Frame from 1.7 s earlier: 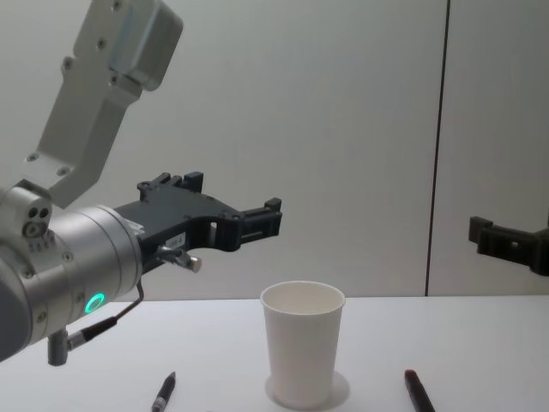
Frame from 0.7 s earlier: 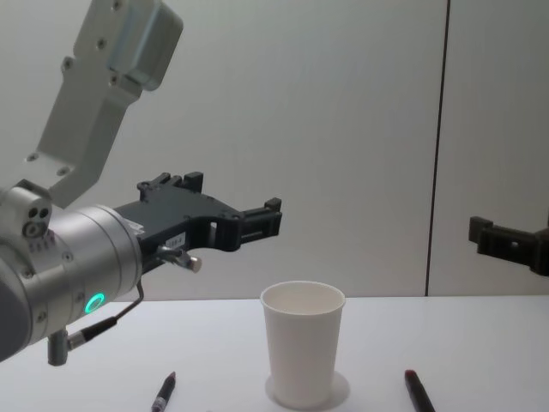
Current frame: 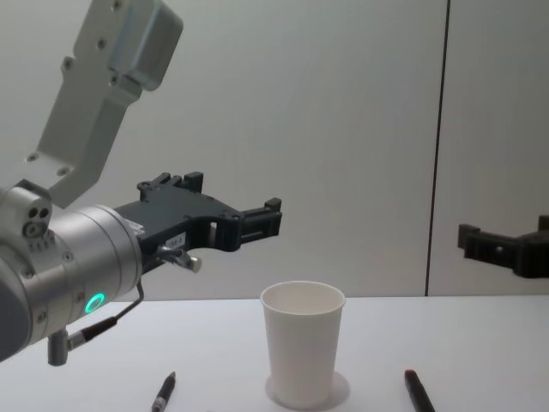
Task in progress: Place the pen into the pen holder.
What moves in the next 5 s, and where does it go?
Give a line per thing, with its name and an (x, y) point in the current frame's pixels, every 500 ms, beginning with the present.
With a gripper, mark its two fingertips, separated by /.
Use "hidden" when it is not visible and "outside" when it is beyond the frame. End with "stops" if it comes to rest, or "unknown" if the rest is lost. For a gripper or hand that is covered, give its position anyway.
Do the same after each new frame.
black marker with red ends: (423, 398) (423, 398) (423, 398) (423, 398) (423, 398) (423, 398) (423, 398) (421, 396) (410, 372) (391, 305) (377, 237)
right gripper: (465, 234)/(544, 224) (432, 270)/(512, 263) (399, 306)/(481, 301) (388, 338)/(463, 335) (382, 369)/(448, 368) (386, 386)/(438, 386) (397, 394)/(431, 393) (402, 394)/(423, 393) (385, 355)/(406, 353) (371, 286)/(391, 282) (362, 219)/(383, 212)

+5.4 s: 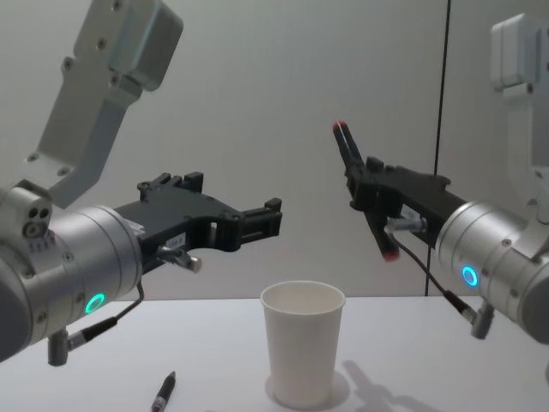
black marker with red ends: (366, 191) (342, 182) (315, 208) (293, 224) (285, 278) (295, 326) (311, 326) (295, 326) (306, 330) (298, 330) (299, 331)
right gripper: (353, 173)/(373, 165) (330, 166)/(349, 158) (305, 192)/(322, 185) (281, 209)/(298, 202) (269, 215)/(303, 201) (258, 209)/(318, 195) (271, 183)/(332, 175) (287, 159)/(351, 154) (326, 146)/(395, 142) (388, 153)/(462, 152) (426, 178)/(502, 177)

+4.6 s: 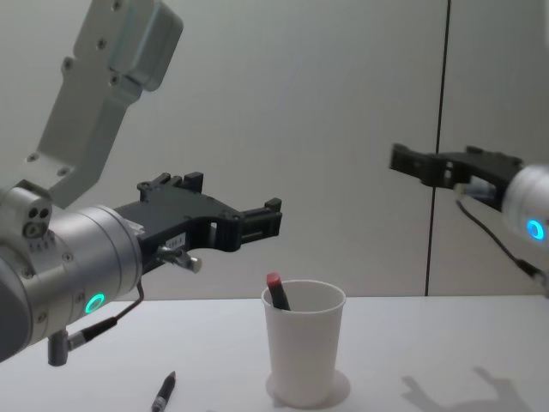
black ballpoint pen with silver tip: (160, 401) (160, 401) (160, 401) (160, 401) (160, 401) (160, 401) (160, 401) (160, 401) (160, 401) (160, 398) (154, 380)
left gripper: (195, 179)/(274, 205) (193, 181)/(272, 206) (192, 182)/(270, 208) (167, 199)/(246, 219) (148, 252)/(225, 262) (140, 305)/(215, 311) (134, 351)/(206, 356) outside outside outside outside
right gripper: (397, 154)/(472, 154) (431, 182)/(507, 181) (464, 209)/(542, 208) (471, 214)/(547, 213) stops

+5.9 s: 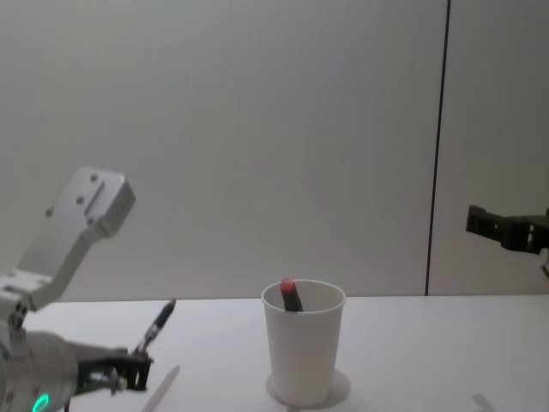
black ballpoint pen with silver tip: (144, 345) (155, 262) (190, 192) (227, 155) (264, 125) (300, 95) (304, 92) stops
left gripper: (134, 359)/(147, 361) (142, 274)/(155, 278) (172, 207)/(185, 211) (202, 175)/(217, 181) (232, 151)/(247, 159) (262, 127)/(278, 137) (264, 125)/(281, 135) stops
right gripper: (473, 216)/(547, 215) (473, 216)/(547, 215) (473, 216)/(547, 215) (459, 206)/(534, 207) (442, 192)/(514, 197) (425, 179)/(495, 186) (397, 126)/(467, 154) (364, 69)/(417, 105) (335, 46)/(386, 86) (307, 43)/(359, 79) (298, 45)/(326, 64)

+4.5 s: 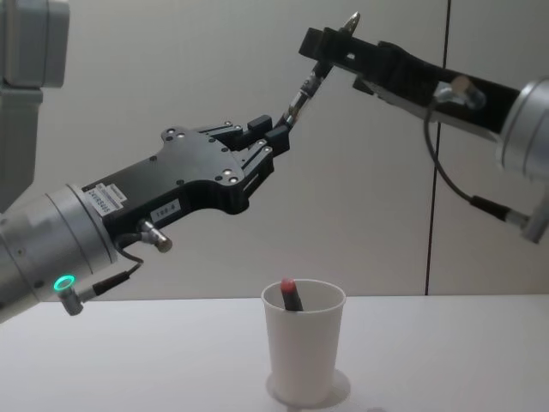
black ballpoint pen with silver tip: (305, 91) (305, 91) (306, 89) (306, 88) (305, 88) (306, 88) (313, 91) (320, 111) (323, 141) (326, 172) (317, 251)
left gripper: (267, 124)/(283, 134) (267, 124)/(283, 134) (265, 123)/(286, 136) (256, 118)/(296, 143) (247, 113)/(306, 150) stops
right gripper: (307, 43)/(359, 79) (298, 45)/(326, 64) (305, 49)/(318, 60) (306, 50)/(318, 60) (305, 50)/(317, 60) (305, 49)/(318, 60) (312, 51)/(326, 61) (318, 73)/(333, 79) (320, 106)/(335, 109) (322, 139)/(338, 138) (315, 166)/(343, 163)

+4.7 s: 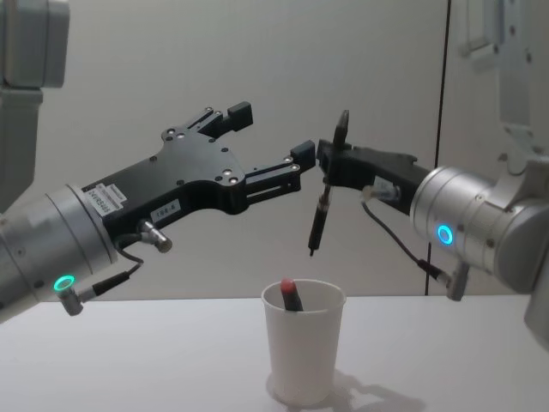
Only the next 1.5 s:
black marker with red ends: (303, 333) (291, 325) (286, 322) (287, 322)
black ballpoint pen with silver tip: (328, 184) (309, 295) (304, 340) (305, 341)
right gripper: (323, 153)/(339, 150) (310, 175)/(346, 171) (296, 187)/(356, 184) (291, 191)/(360, 188)

